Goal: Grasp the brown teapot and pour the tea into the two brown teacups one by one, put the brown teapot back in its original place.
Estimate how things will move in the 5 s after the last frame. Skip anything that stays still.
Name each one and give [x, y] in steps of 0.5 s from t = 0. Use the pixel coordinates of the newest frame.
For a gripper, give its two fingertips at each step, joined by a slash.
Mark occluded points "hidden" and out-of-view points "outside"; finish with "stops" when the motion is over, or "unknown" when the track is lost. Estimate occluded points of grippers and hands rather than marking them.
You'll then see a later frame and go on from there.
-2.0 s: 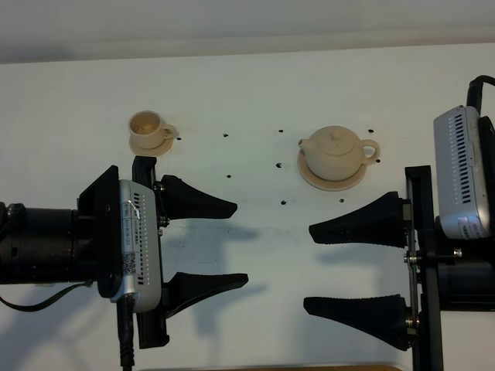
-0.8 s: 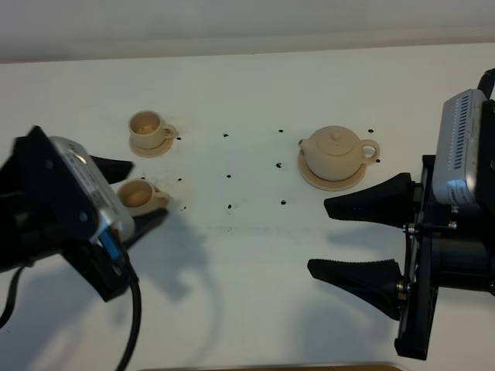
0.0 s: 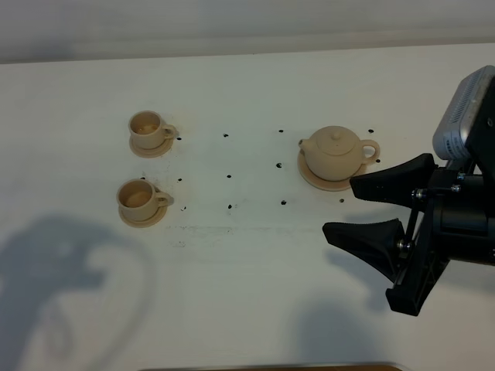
right gripper: [351, 184]/[323, 230] [355, 186]/[327, 228] [352, 187]/[325, 227] [339, 196]/[313, 232] [326, 197]/[302, 230] [322, 197]/[298, 229] [323, 191]/[300, 226] [331, 175]/[317, 206] [341, 157]/[340, 179] [349, 137]/[357, 152] [348, 112]/[357, 123]

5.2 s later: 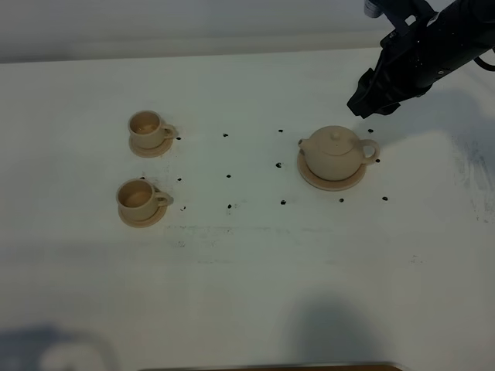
right gripper: [348, 104]/[357, 114] [349, 117]/[358, 127] [354, 137]/[364, 145] [384, 130]/[393, 138] [390, 141]/[400, 148] [379, 146]/[390, 154] [368, 152]/[380, 160] [362, 155]/[373, 164] [363, 160]/[374, 168] [362, 161]/[372, 170] [361, 161]/[369, 170]

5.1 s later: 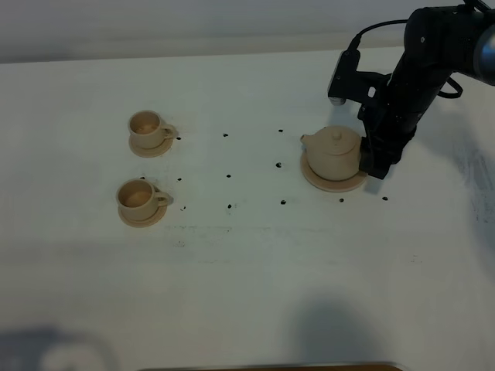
right gripper: [360, 161]/[369, 170] [361, 161]/[369, 169] [370, 158]/[377, 168] [370, 155]/[377, 166] [368, 153]/[376, 163] [367, 151]/[375, 161] [367, 152]/[375, 161] [367, 154]/[373, 162] [368, 153]/[372, 159] [367, 152]/[370, 156] [365, 151]/[368, 155]

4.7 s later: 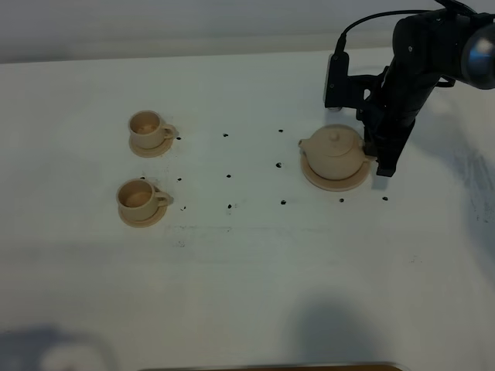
brown teapot: [336, 151] [333, 151] [332, 149] [331, 147] [329, 134] [295, 118] [255, 109] [220, 104] [198, 105] [197, 102] [187, 90]
right gripper: [367, 151]/[370, 156] [364, 150]/[367, 154] [362, 147]/[365, 151] [360, 144]/[363, 148] [360, 131]/[364, 136] [326, 117]/[329, 121] [287, 109]/[290, 114] [251, 103]/[254, 108] [227, 101]/[230, 106] [225, 97]/[229, 102] [216, 86]/[219, 91]

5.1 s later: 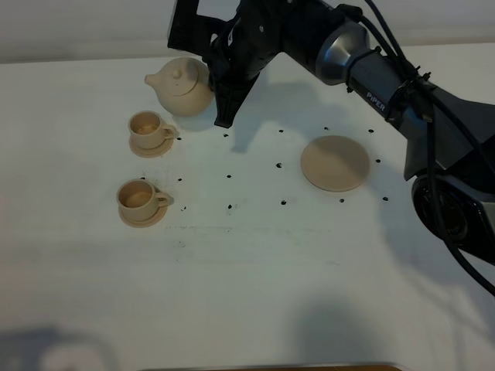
brown teapot: [184, 87] [180, 90] [183, 105] [182, 105] [181, 106] [181, 105] [179, 103] [177, 102] [177, 100] stops
right gripper: [213, 83]/[217, 88] [210, 87]/[213, 92] [211, 101]/[214, 106] [210, 100]/[213, 105] [209, 100]/[212, 104] [208, 98]/[211, 103] [207, 95]/[209, 100] [205, 93]/[208, 98] [205, 91]/[207, 95] [204, 89]/[207, 94] [201, 87]/[203, 92]

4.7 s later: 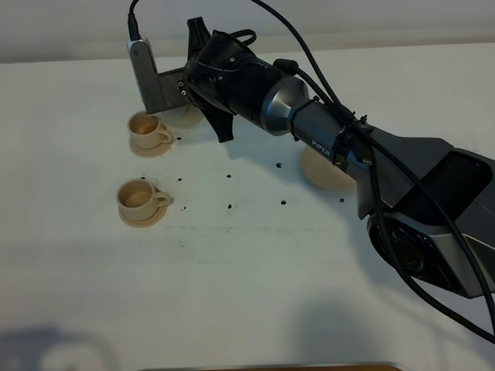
brown teapot: [176, 100] [172, 98] [172, 96] [172, 94] [174, 92] [173, 89] [173, 87] [174, 85] [170, 86] stops
right gripper: [204, 89]/[207, 94] [199, 86]/[201, 91] [198, 82]/[200, 87] [198, 80]/[200, 84] [199, 76]/[201, 80] [197, 71]/[200, 76] [197, 69]/[199, 74] [196, 66]/[199, 71] [193, 67]/[195, 72] stops

